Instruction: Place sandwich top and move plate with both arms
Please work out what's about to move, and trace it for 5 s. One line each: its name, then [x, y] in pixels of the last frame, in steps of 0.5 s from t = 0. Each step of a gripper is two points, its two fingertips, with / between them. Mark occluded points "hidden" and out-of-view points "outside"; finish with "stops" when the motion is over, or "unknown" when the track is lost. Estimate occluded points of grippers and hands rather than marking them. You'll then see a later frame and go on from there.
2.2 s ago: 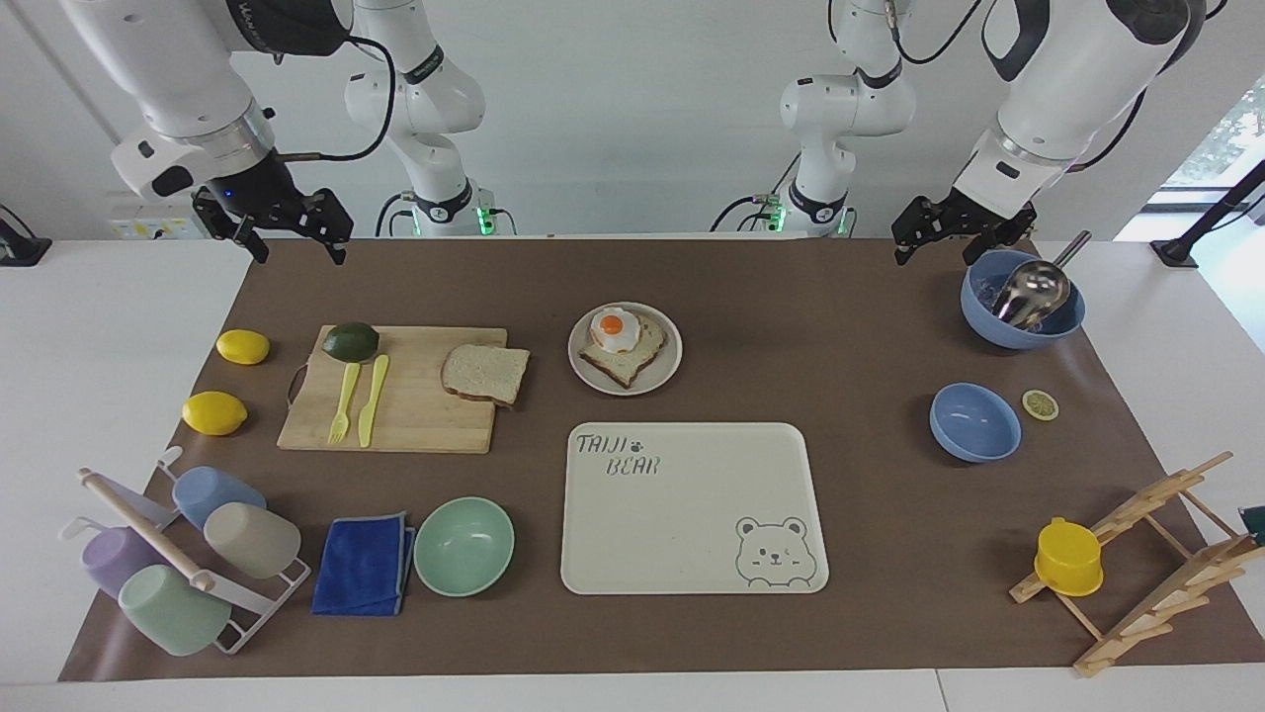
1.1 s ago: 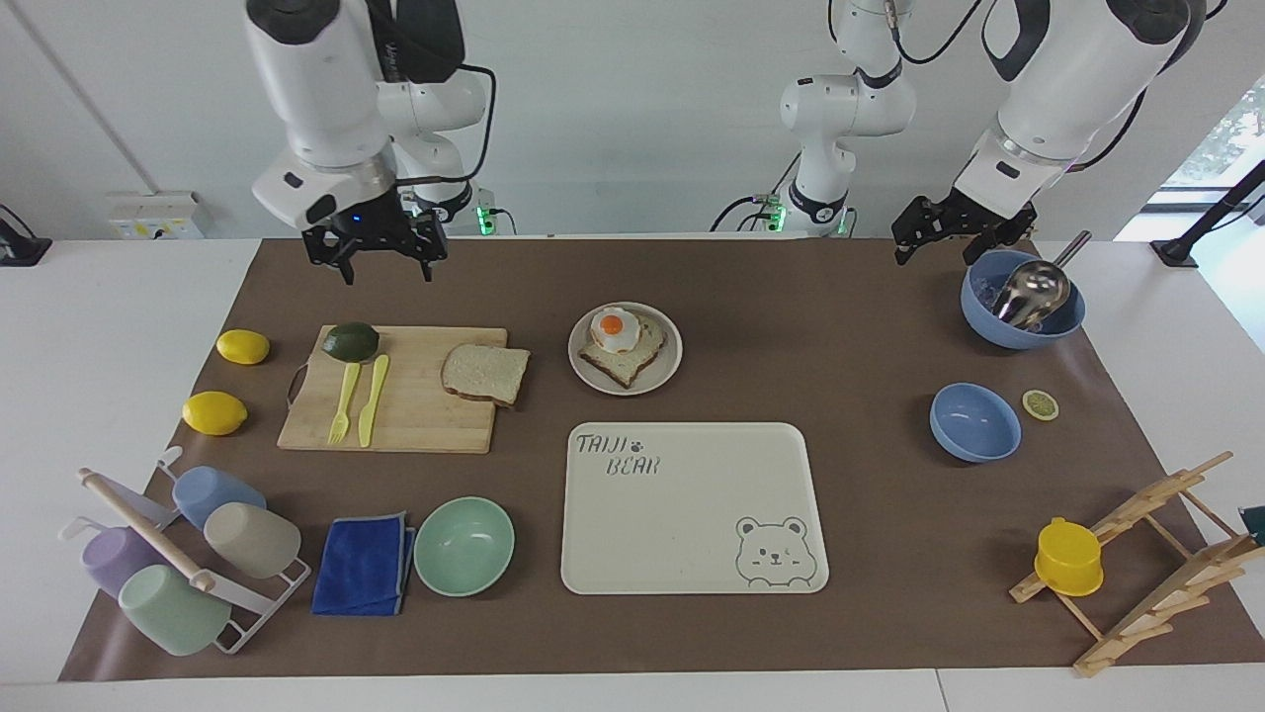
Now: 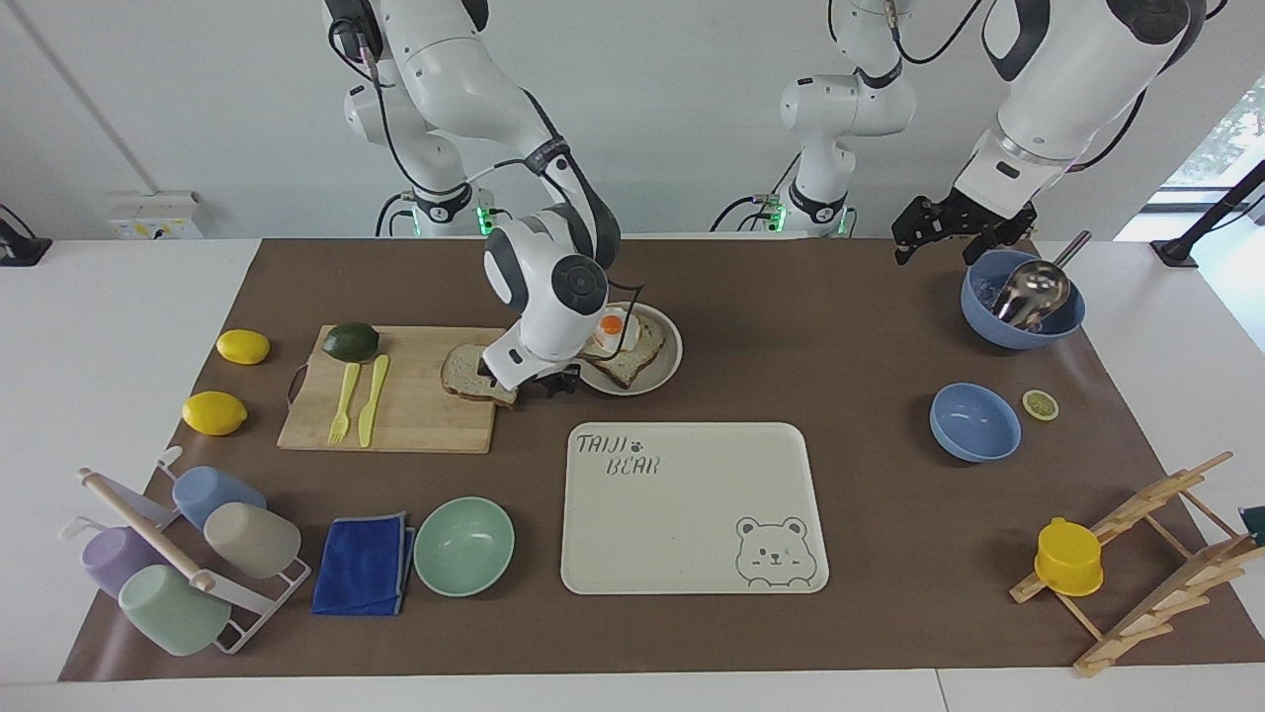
plain bread slice: [484, 374] [484, 374] [484, 374] [484, 374] [497, 366] [545, 349] [602, 335] [615, 339] stops
robot's left gripper: [905, 259]/[967, 258] [905, 259]/[967, 258] [905, 259]/[967, 258] [905, 259]/[967, 258] [905, 259]/[967, 258] [905, 259]/[967, 258] [905, 259]/[967, 258] [905, 259]/[967, 258] [905, 259]/[967, 258] [904, 259]/[967, 258] [836, 275]/[897, 274]
robot's right gripper: [495, 384]/[547, 394] [494, 374]/[543, 383] [490, 371]/[535, 380] [492, 370]/[528, 376] [509, 369]/[516, 369] [570, 327]/[574, 327] [627, 318]/[631, 317] [634, 321]/[645, 320] [581, 318]/[635, 321] [410, 265]/[478, 271] [324, 247]/[394, 252]

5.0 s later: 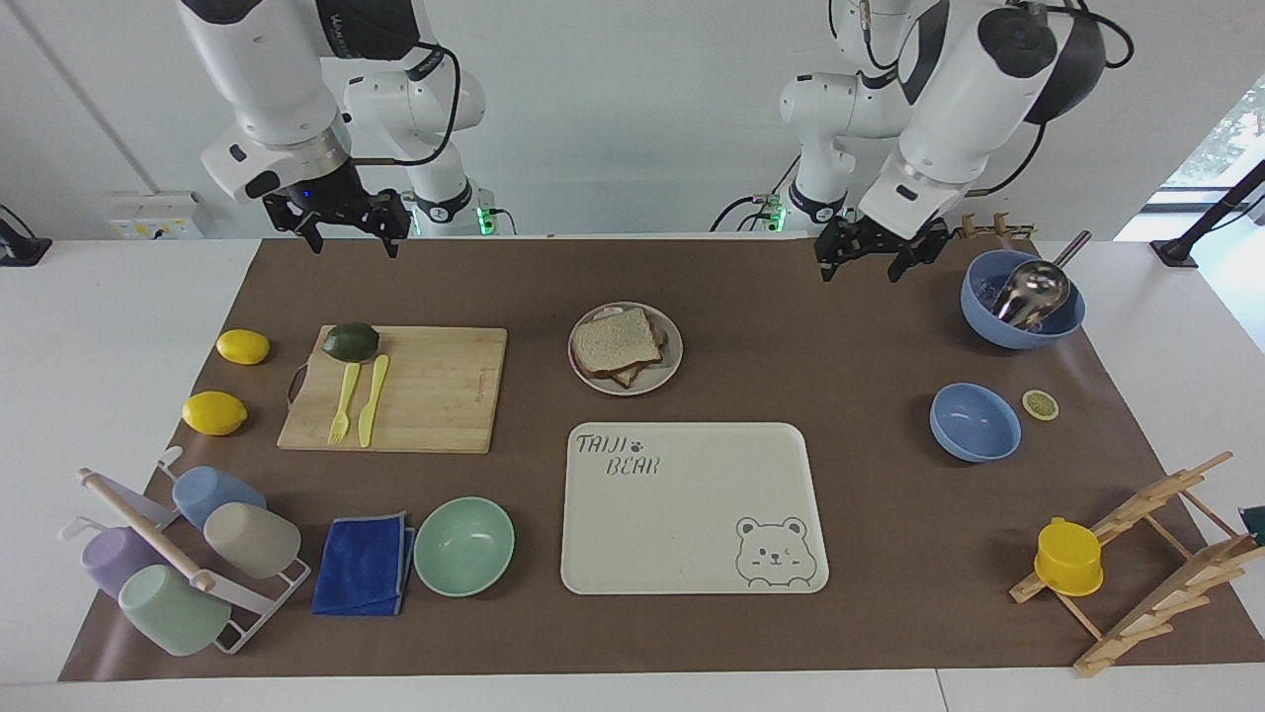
plain bread slice: [615, 342] [615, 342] [615, 342] [615, 342] [615, 342] [617, 343] [620, 349] [634, 360] [666, 384] [683, 448] [683, 490]
round beige plate: [625, 348] [625, 348] [625, 348] [625, 348] [625, 348] [627, 349] [630, 354] [645, 361] [677, 383] [693, 445] [693, 488]
bread slice with egg topping: [623, 350] [623, 350] [623, 350] [623, 350] [623, 350] [625, 351] [628, 356] [643, 363] [675, 385] [691, 447] [691, 490]
fried egg: [615, 328] [615, 328] [615, 328] [615, 328] [615, 328] [615, 329] [615, 334] [627, 340] [655, 359] [668, 417] [668, 458]
robot's left gripper: [823, 279]/[884, 279] [733, 334]/[787, 337] [686, 351]/[734, 355] [668, 342]/[709, 343] [669, 349]/[696, 347] [673, 349]/[683, 348] [676, 347]/[678, 347] [697, 350]/[699, 350] [727, 364]/[729, 364] [758, 434]/[760, 434] [752, 470]/[754, 470]
robot's right gripper: [319, 248]/[388, 252] [303, 252]/[373, 257] [291, 258]/[361, 263] [271, 261]/[341, 262] [252, 265]/[323, 266] stops

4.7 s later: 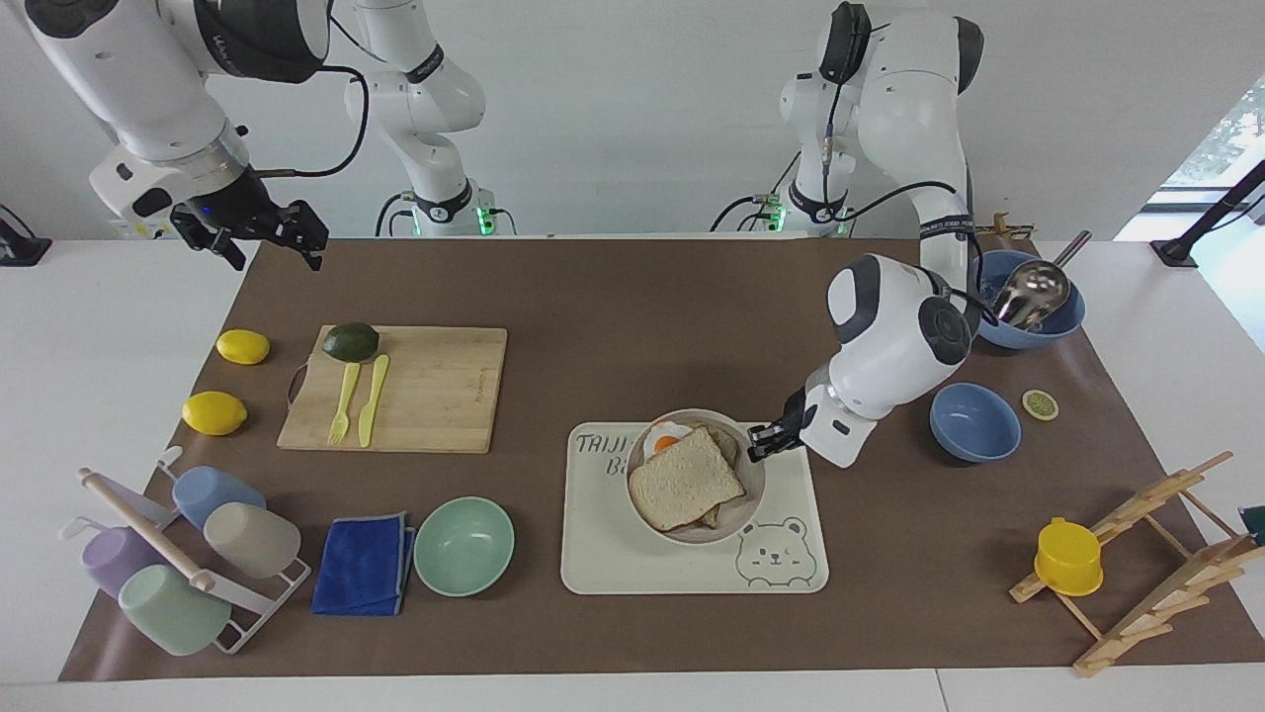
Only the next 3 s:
robot's left gripper: [755, 456]/[757, 456] [749, 474]/[751, 473] [745, 475]/[751, 474] [759, 470]/[805, 465] [870, 387]/[929, 380] [907, 280]/[971, 271] [891, 263]/[953, 255]

